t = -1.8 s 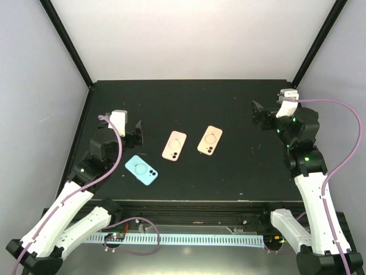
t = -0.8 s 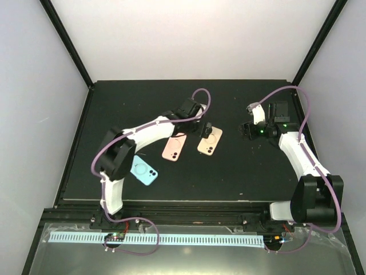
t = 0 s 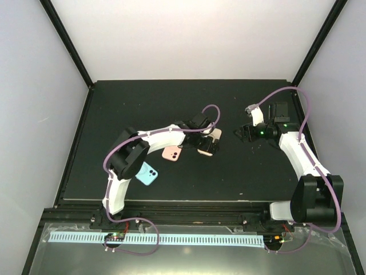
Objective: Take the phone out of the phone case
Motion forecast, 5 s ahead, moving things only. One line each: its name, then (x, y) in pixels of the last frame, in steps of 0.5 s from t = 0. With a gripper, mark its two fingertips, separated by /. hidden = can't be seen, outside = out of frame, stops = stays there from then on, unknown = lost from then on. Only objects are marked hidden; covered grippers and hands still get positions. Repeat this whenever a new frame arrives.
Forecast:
beige phone case: (210, 141) (210, 141) hidden (224, 142) (224, 142) (224, 142) (224, 143) (224, 144) (225, 155) (222, 168) (219, 177)
magenta phone with black screen: (210, 141) (210, 141) hidden (224, 142) (224, 142) (224, 142) (224, 143) (224, 144) (225, 155) (222, 168) (219, 177)
left gripper: (201, 143)/(215, 151) (202, 142)/(213, 150) (227, 151)/(239, 158) (199, 155)/(207, 161) (173, 172)/(178, 178) (172, 172)/(177, 178) (173, 171)/(178, 177) (178, 169)/(183, 172) (182, 155)/(194, 159) (192, 160)/(205, 164) (198, 170)/(210, 172)
right gripper: (234, 132)/(242, 141) (234, 132)/(242, 141) (249, 126)/(253, 138) (243, 137)/(250, 150) (230, 144)/(236, 154) (231, 142)/(227, 152) (232, 140)/(220, 149) (232, 142)/(222, 151) (235, 154)/(226, 163) (234, 166)/(226, 177) (232, 175)/(225, 186)

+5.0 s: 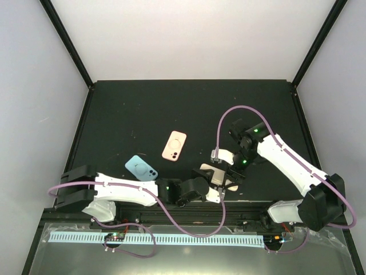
beige phone case: (219, 177) (220, 167) (198, 150) (204, 150) (205, 155) (206, 159) (205, 160) (206, 161) (199, 152) (193, 148) (188, 155)
magenta phone with black screen: (219, 177) (220, 167) (198, 150) (204, 150) (205, 155) (206, 159) (205, 160) (206, 161) (199, 152) (193, 148) (188, 155)
left gripper: (198, 170)/(210, 172) (206, 166)/(210, 171) (197, 158)/(195, 162) (206, 159)/(203, 163) (201, 145)/(202, 153) (202, 139)/(207, 149) (206, 151)/(206, 155) (208, 157)/(205, 159) (201, 147)/(197, 150) (194, 143)/(191, 145) (189, 150)/(186, 153)
right gripper: (232, 175)/(225, 186) (227, 163)/(225, 175) (221, 137)/(217, 152) (218, 139)/(216, 148) (215, 146)/(216, 152) (214, 152)/(216, 155) (213, 154)/(216, 156) (213, 155)/(216, 157) (211, 157)/(214, 165) (208, 162)/(208, 176) (204, 168)/(205, 178)

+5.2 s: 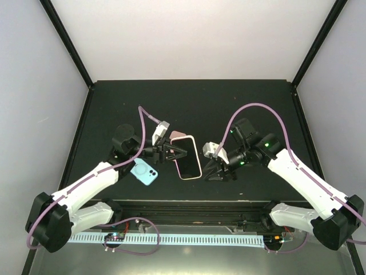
beige phone case: (186, 158) (187, 161) (187, 164) (186, 165) (186, 163) (186, 160) (188, 157) (191, 151) (195, 145) (204, 143) (210, 144)
magenta phone with black screen: (186, 158) (187, 161) (187, 164) (186, 165) (186, 163) (186, 161) (188, 157) (191, 151) (195, 145) (202, 143) (208, 144)
left gripper: (187, 152)/(185, 155) (188, 155)/(185, 158) (188, 159)/(185, 162) (187, 159)/(184, 162) (187, 157)/(184, 160) (188, 155)/(185, 158) (189, 151)/(187, 154) (193, 145)/(190, 148) (197, 138)/(194, 142) (190, 124)/(189, 132) (189, 144)/(185, 156)
right gripper: (203, 170)/(204, 179) (201, 174)/(201, 182) (201, 176)/(200, 183) (199, 176)/(200, 182) (199, 174)/(200, 179) (200, 172)/(201, 177) (201, 169)/(203, 173) (204, 159)/(206, 164) (207, 150)/(209, 155) (211, 151)/(211, 157) (215, 151)/(214, 157)

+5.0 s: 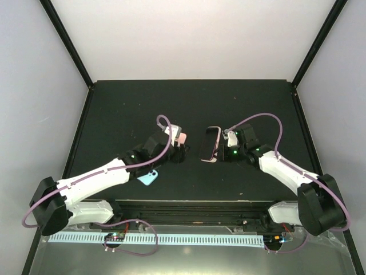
beige phone case: (210, 144) (213, 146) (214, 148) (212, 148) (211, 149) (211, 149) (212, 150) (212, 149) (213, 147) (221, 133) (241, 108)
magenta phone with black screen: (209, 144) (210, 145) (211, 147) (209, 148) (209, 148) (208, 149) (206, 150) (205, 150) (206, 147) (207, 147) (206, 155)
left gripper: (189, 146)/(185, 158) (200, 160)/(197, 177) (209, 156)/(209, 169) (207, 155)/(212, 163) (203, 156)/(209, 160) (201, 157)/(206, 160) (200, 158)/(204, 161) (198, 155)/(202, 159) (197, 153)/(201, 157) (197, 154)/(201, 158) (196, 162)/(200, 164)
right gripper: (215, 151)/(214, 157) (217, 152)/(216, 157) (218, 154)/(217, 159) (217, 152)/(216, 157) (216, 151)/(215, 156) (215, 151)/(214, 156) (214, 151)/(213, 156) (217, 150)/(215, 155) (219, 149)/(218, 154) (223, 140)/(223, 145) (245, 116)/(247, 120)

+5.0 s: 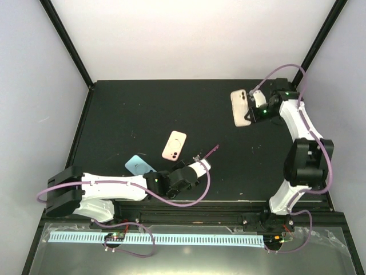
beige phone case: (241, 108) (254, 124) (260, 126) stops
magenta phone with black screen: (206, 155) (204, 156) (203, 154) (208, 151) (217, 136) (212, 138) (208, 135) (205, 135) stops
left gripper: (196, 162)/(200, 164) (194, 162)/(198, 165) (194, 161)/(198, 164) (200, 157)/(204, 161) (214, 143)/(217, 146) (212, 144)/(214, 148) (210, 143)/(211, 147) (208, 143)/(209, 148) (201, 141)/(205, 149) (185, 143)/(196, 151) (173, 142)/(187, 149)
right gripper: (245, 116)/(247, 120) (258, 129)/(261, 132) (264, 129)/(266, 132) (269, 128)/(269, 134) (265, 135)/(262, 143) (261, 132)/(266, 141) (260, 132)/(265, 141) (259, 132)/(264, 141) (258, 129)/(264, 140) (254, 123)/(261, 140) (250, 130)/(256, 144)

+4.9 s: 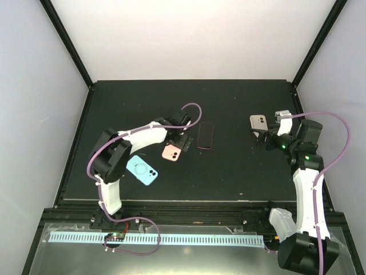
phone in pink case: (174, 146) (174, 146) (174, 146) (171, 152) (178, 155) (186, 166) (188, 171) (187, 173) (187, 176) (199, 162) (198, 152)
left gripper: (174, 141)/(188, 149) (169, 144)/(183, 151) (169, 146)/(181, 152) (165, 151)/(176, 159) (178, 155)/(182, 162) (187, 166)/(190, 171) (186, 170)/(187, 176) (185, 172)/(186, 177) (184, 172)/(185, 179) (173, 149)/(180, 160) (173, 143)/(181, 156)
right gripper: (250, 129)/(256, 144) (250, 130)/(256, 144) (250, 131)/(256, 145) (247, 133)/(254, 148) (224, 146)/(236, 155) (204, 157)/(209, 167) (195, 166)/(198, 174) (190, 170)/(192, 178) (189, 172)/(192, 180) (206, 159)/(208, 166) (207, 157)/(210, 161)

